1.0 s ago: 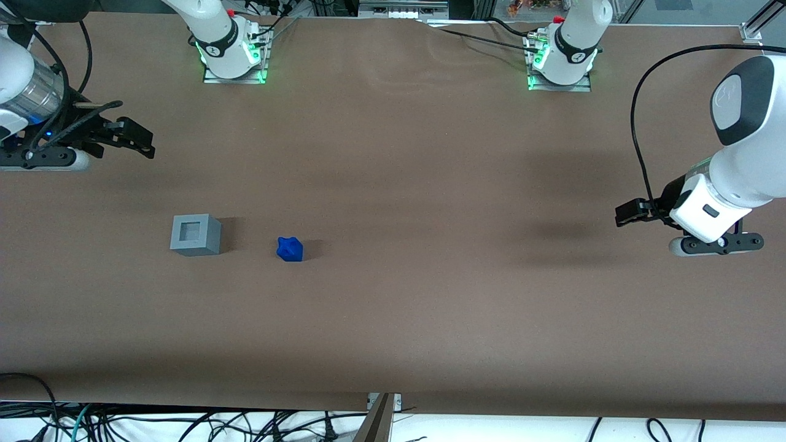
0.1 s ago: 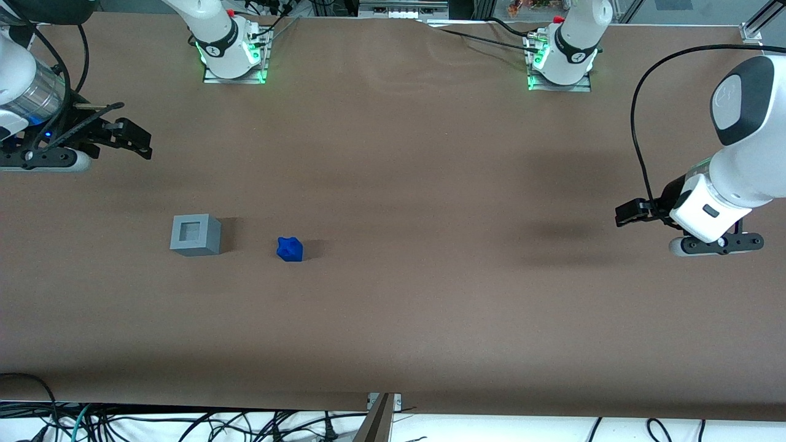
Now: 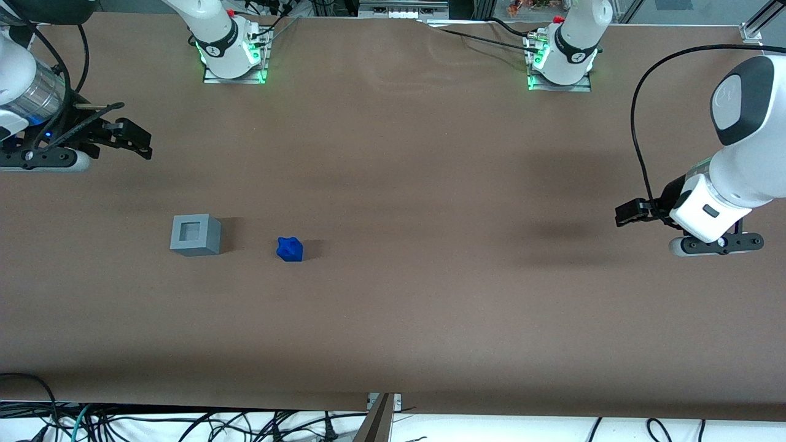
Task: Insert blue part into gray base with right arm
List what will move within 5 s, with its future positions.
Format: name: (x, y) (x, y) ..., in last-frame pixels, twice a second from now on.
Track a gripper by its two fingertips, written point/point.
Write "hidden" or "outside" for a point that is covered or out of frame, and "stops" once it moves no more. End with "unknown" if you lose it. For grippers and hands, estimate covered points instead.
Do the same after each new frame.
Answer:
blue part: (290, 249) (290, 249) (290, 249) (290, 249) (290, 249) (290, 249) (290, 249) (290, 249) (288, 249) (271, 244) (245, 240)
gripper: (101, 155)/(148, 155) (101, 155)/(148, 155) (102, 155)/(150, 155) (118, 160)/(164, 159) (214, 194)/(255, 192) (218, 200)/(259, 200) (236, 220)/(274, 219) (266, 243)/(300, 244) (274, 249)/(304, 250) (279, 251)/(297, 252) (215, 235)/(235, 232)

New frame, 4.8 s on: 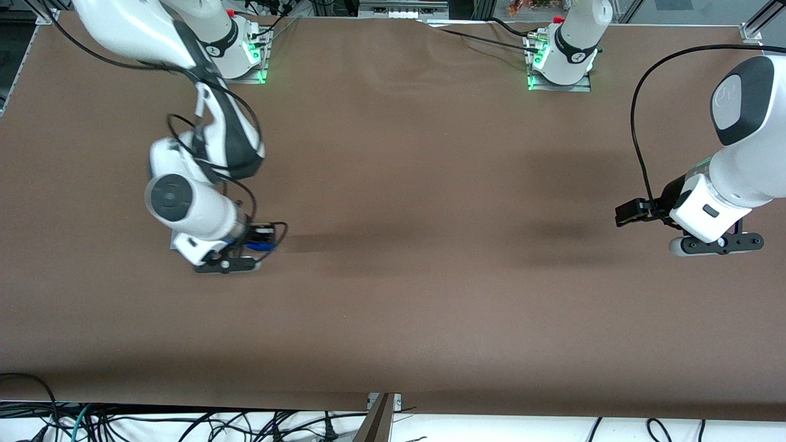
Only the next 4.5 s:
blue part: (259, 241) (215, 239) (171, 238) (173, 234) (177, 230) (181, 229) stops
gripper: (248, 241)/(267, 240) (152, 244)/(173, 242) (152, 240)/(172, 238) (156, 228)/(175, 227) (162, 228)/(180, 226) (165, 228)/(183, 227) (168, 230)/(187, 229) (171, 232)/(189, 231) (172, 236)/(191, 234) (158, 238)/(193, 237)

